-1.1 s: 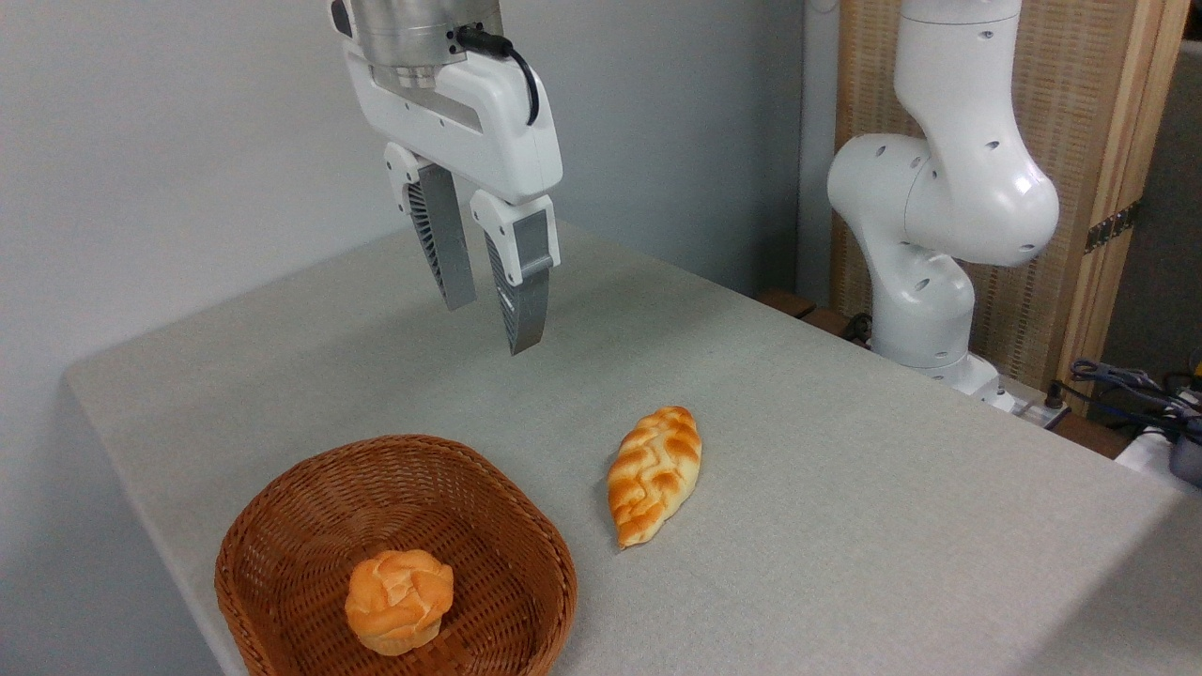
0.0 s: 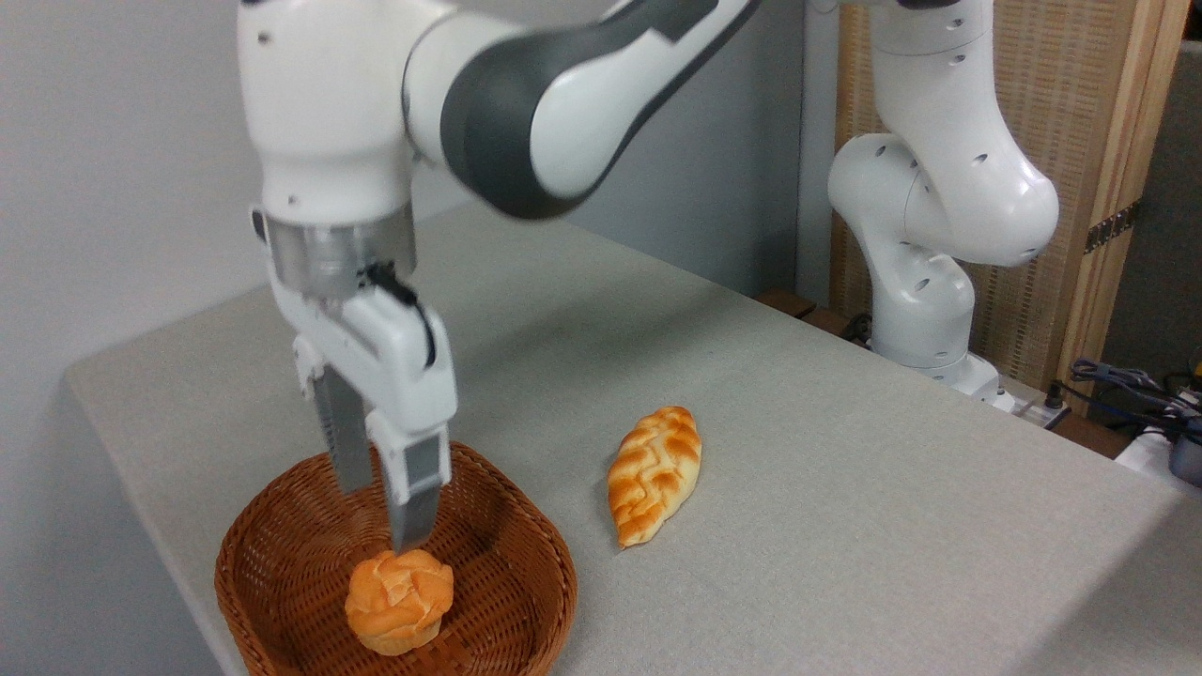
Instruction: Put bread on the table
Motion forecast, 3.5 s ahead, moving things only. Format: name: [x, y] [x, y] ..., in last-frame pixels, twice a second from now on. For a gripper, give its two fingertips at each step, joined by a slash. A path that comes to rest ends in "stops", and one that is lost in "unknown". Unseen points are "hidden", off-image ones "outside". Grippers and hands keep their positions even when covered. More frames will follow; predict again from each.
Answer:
round orange bread bun: [398, 601] [399, 602] [399, 604] [431, 546] [547, 491] [688, 509] [713, 530] [718, 530]
robot gripper: [355, 488]/[409, 546] [367, 557]/[409, 607] [376, 587]/[404, 621] [410, 528]/[433, 550] [524, 469]/[548, 490] [663, 490]/[687, 512] [649, 477]/[683, 504] [558, 387]/[619, 427]

